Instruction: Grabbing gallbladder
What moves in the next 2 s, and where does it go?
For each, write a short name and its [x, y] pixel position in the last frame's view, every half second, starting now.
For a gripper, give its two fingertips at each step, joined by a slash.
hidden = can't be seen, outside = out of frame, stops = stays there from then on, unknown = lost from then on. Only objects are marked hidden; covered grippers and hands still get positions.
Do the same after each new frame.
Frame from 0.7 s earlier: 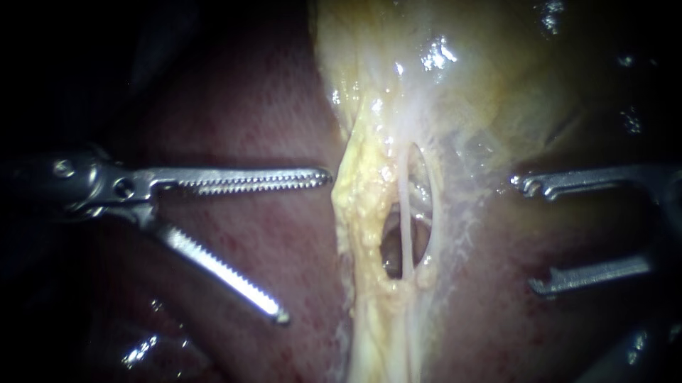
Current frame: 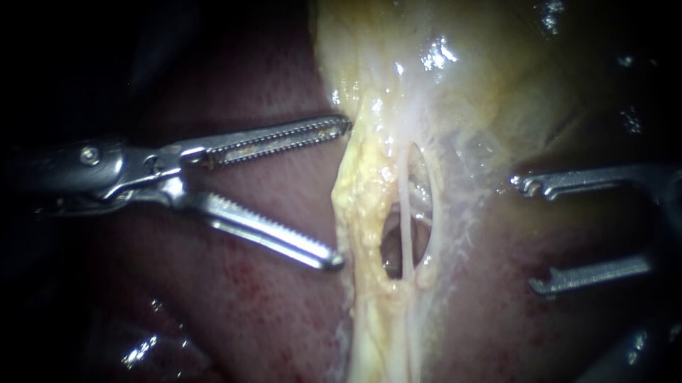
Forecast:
left gripper: [350, 124]/[342, 263] [365, 117]/[378, 229] [377, 114]/[399, 187] [380, 125]/[389, 152] [376, 132]/[380, 144]

